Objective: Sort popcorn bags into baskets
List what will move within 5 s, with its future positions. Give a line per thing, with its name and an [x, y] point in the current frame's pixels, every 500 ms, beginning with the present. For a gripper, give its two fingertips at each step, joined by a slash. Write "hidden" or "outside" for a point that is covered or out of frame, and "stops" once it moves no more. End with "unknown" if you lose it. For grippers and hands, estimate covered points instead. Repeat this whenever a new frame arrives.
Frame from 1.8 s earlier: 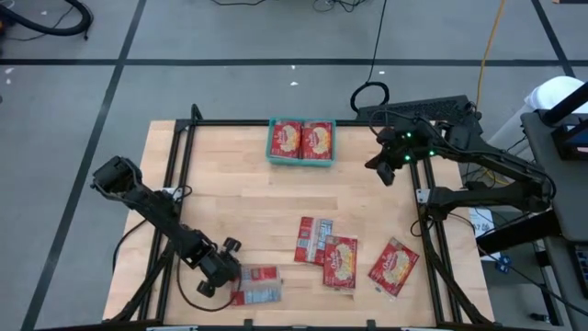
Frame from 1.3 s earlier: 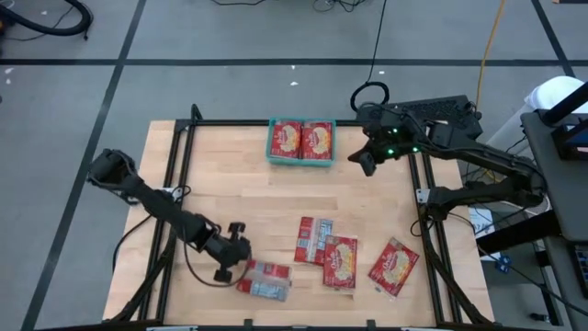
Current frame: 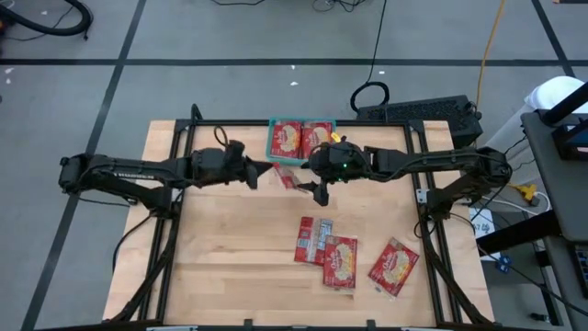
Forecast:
red popcorn bag: [288, 177] [286, 161] [288, 151] [296, 144] [303, 137] [307, 149] [308, 153] [305, 144] [300, 132] [285, 110] [287, 127]
robot's left gripper: [273, 165]/[273, 165] [272, 147]/[272, 147] [272, 146]/[272, 146] [271, 140]/[272, 140] [258, 125]/[263, 127] [275, 137]/[277, 142] [295, 144]/[297, 150] [296, 144]/[297, 146] [290, 129]/[290, 129] [275, 107]/[275, 107] [282, 121]/[282, 121]
robot's right gripper: [298, 184]/[301, 167] [294, 171]/[301, 152] [293, 153]/[295, 147] [296, 147]/[297, 147] [314, 134]/[314, 134] [319, 141]/[319, 141] [319, 144]/[319, 144] [318, 141]/[317, 141] [321, 126]/[321, 125] [333, 117]/[333, 116] [337, 121]/[336, 120]

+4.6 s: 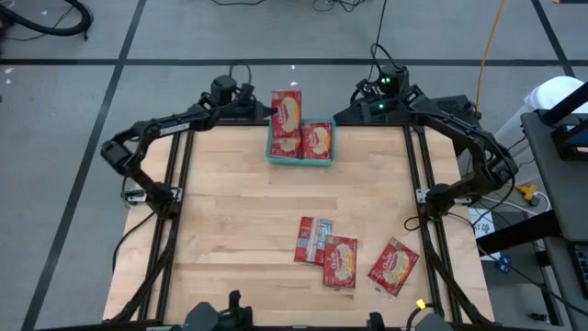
red popcorn bag: [286, 114] [288, 130] [285, 133] stops
robot's left gripper: [277, 111]/[277, 111] [280, 125]/[281, 125] [274, 128]/[276, 129] [269, 125]/[276, 128] [285, 132]/[287, 136] [280, 143]/[280, 143] [275, 139]/[275, 140] [273, 135]/[274, 136] [271, 175]/[272, 177] [275, 209]/[275, 211] [273, 235]/[275, 237]
robot's right gripper: [334, 118]/[334, 117] [335, 120]/[336, 119] [329, 121]/[331, 120] [323, 125]/[326, 124] [320, 127]/[323, 126] [318, 132]/[320, 131] [316, 136]/[319, 135] [317, 144]/[320, 144] [337, 184]/[341, 181] [345, 210]/[351, 204] [346, 240]/[348, 230]

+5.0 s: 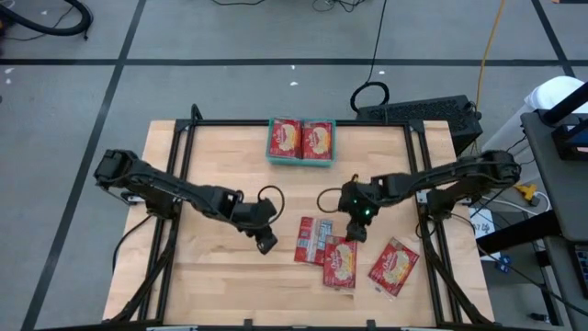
red popcorn bag: [340, 263] [340, 263] [340, 268] [334, 259] [329, 247] [328, 228] [326, 223] [327, 212] [322, 179] [311, 151] [303, 136]
robot's left gripper: [273, 235]/[275, 237] [277, 241]/[278, 243] [279, 234]/[280, 236] [281, 230]/[282, 232] [296, 213]/[298, 216] [313, 210]/[320, 220] [322, 218]/[325, 223] [323, 210]/[323, 210] [317, 182]/[317, 182] [301, 142]/[301, 142] [295, 130]/[295, 131]
robot's right gripper: [346, 240]/[348, 230] [335, 239]/[335, 228] [333, 251]/[331, 240] [331, 250]/[331, 250] [326, 223]/[326, 223] [327, 210]/[327, 210] [325, 205]/[325, 205] [326, 190]/[326, 190] [340, 155]/[341, 155] [338, 145]/[339, 145] [313, 140]/[315, 137]

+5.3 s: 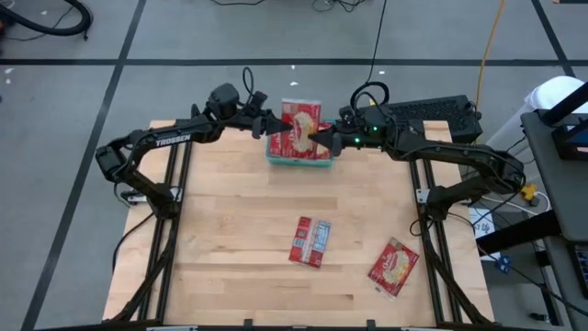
red popcorn bag: [300, 129] [308, 122] [314, 119] [316, 126] [317, 133] [319, 136] stops
robot's left gripper: [292, 127]/[292, 128] [295, 124]/[294, 125] [276, 97]/[278, 99] [278, 109]/[281, 112] [281, 112]/[284, 115] [281, 111]/[284, 115] [281, 111]/[284, 115] [280, 114]/[284, 117] [279, 117]/[283, 120] [284, 135]/[288, 138] [285, 139]/[289, 142]
robot's right gripper: [309, 135]/[310, 133] [312, 130]/[313, 130] [326, 116]/[326, 116] [322, 126]/[322, 126] [324, 131]/[324, 131] [327, 135]/[328, 135] [326, 134]/[330, 136] [331, 124]/[335, 126] [316, 131]/[316, 131] [326, 143]/[326, 143] [327, 136]/[327, 136]

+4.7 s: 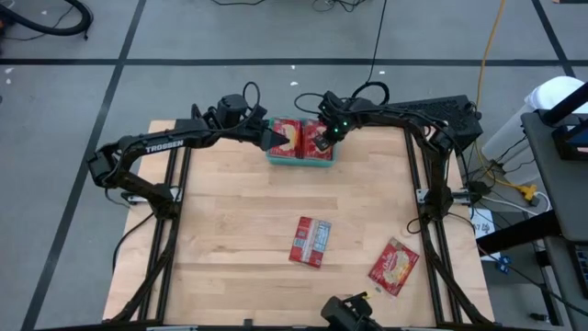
red popcorn bag: [310, 242] [310, 242] [310, 242] [310, 242] [310, 242] [316, 241] [331, 235] [330, 225] [329, 225] [332, 226] [326, 214]
robot's left gripper: [285, 138]/[289, 142] [283, 149]/[287, 153] [263, 187]/[269, 195] [278, 222]/[281, 236] [285, 249]/[290, 266] [298, 253]/[302, 261] [304, 233]/[304, 234] [307, 215]/[307, 215] [307, 219]/[307, 221] [309, 223]/[309, 228] [301, 209]/[302, 213]
robot's right gripper: [328, 142]/[328, 142] [328, 129]/[328, 129] [340, 128]/[340, 128] [360, 165]/[360, 165] [370, 187]/[370, 187] [366, 188]/[366, 188] [358, 182]/[358, 182] [353, 204]/[355, 200] [354, 224]/[359, 221] [342, 224]/[348, 223] [335, 216]/[335, 216]

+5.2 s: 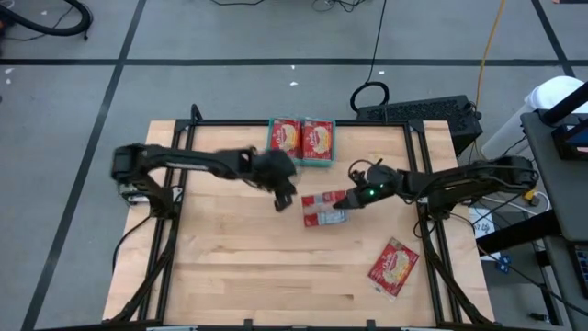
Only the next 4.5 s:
red popcorn bag: [324, 209] [314, 177] [312, 159] [315, 149] [317, 151] [313, 137] [297, 134] [291, 153] [294, 167] [295, 168]
robot's left gripper: [295, 191]/[297, 195] [275, 143]/[278, 144] [269, 145]/[274, 140] [276, 154]/[284, 147] [309, 151]/[312, 148] [305, 140]/[306, 140] [284, 135]/[284, 135] [281, 152]/[281, 153] [283, 166]/[283, 167] [285, 165]/[285, 166]
robot's right gripper: [333, 207]/[333, 207] [323, 173]/[323, 172] [327, 145]/[327, 144] [328, 152]/[328, 151] [329, 151]/[329, 150] [330, 157]/[331, 150] [329, 173]/[332, 166] [325, 150]/[328, 151] [307, 160]/[307, 160] [304, 166]/[304, 165]

